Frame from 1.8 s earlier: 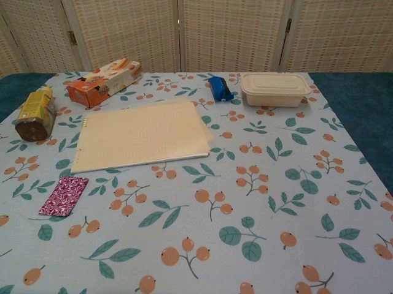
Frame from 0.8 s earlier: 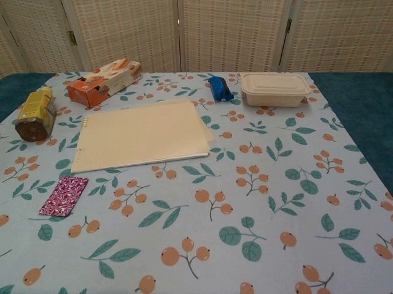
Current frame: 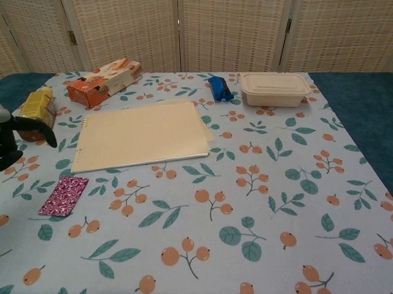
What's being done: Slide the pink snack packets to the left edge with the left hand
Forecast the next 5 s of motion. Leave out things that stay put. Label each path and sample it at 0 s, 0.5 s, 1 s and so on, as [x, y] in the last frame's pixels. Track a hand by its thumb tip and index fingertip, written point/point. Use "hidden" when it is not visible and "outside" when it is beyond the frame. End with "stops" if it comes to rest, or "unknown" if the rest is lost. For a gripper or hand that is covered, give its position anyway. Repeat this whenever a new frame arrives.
pink patterned snack packet: [64, 196] [64, 196] [64, 196] [63, 196] [57, 195] [33, 193] [28, 193] [28, 193] [27, 193] [13, 192] [3, 193]
pink patterned snack packet: [64, 196] [64, 196] [64, 196] [64, 196] [61, 196] [51, 195] [49, 195] [49, 195] [48, 195] [35, 193] [21, 194]
left robot hand: [21, 153]/[55, 146] [37, 177]/[73, 168] [37, 194]/[72, 184] [36, 201]/[70, 193] [33, 202]/[67, 195] [5, 200]/[33, 191] [0, 196]/[22, 184] [20, 195]/[50, 187] [26, 199]/[58, 191] [12, 201]/[45, 192] [1, 199]/[29, 188]

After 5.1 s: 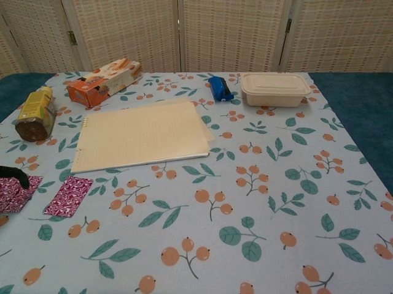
left robot hand: [0, 199]/[26, 187] [0, 203]/[13, 191] [0, 200]/[7, 186] [0, 202]/[8, 188] [0, 205]/[4, 193] outside [0, 200]/[12, 186] [0, 204]/[14, 192] [0, 206]/[2, 192] outside [5, 207]/[41, 166]

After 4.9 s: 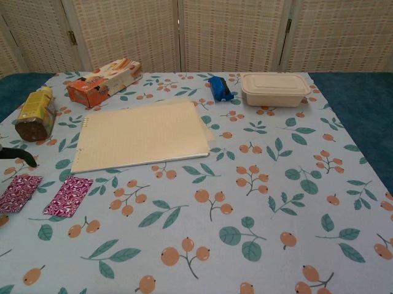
pink patterned snack packet: [68, 197] [68, 197] [68, 197] [68, 197] [69, 197] [72, 196] [42, 183] hidden hidden hidden hidden
left robot hand: [0, 206]/[34, 165] [25, 209]/[66, 168] [42, 215]/[84, 175] [45, 217]/[84, 176] [50, 216]/[85, 178] [53, 216]/[87, 178] [29, 202]/[60, 167] outside outside outside outside

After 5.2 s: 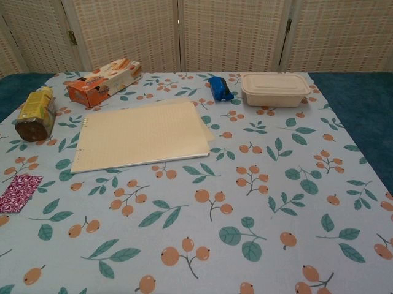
pink patterned snack packet: [18, 194] [18, 194] [18, 194] [18, 194] [21, 193] [8, 181] hidden hidden hidden hidden hidden
left robot hand: outside [0, 199]/[9, 157] [0, 212]/[30, 173] [0, 214]/[31, 174] [5, 213]/[32, 175] outside outside outside outside outside outside

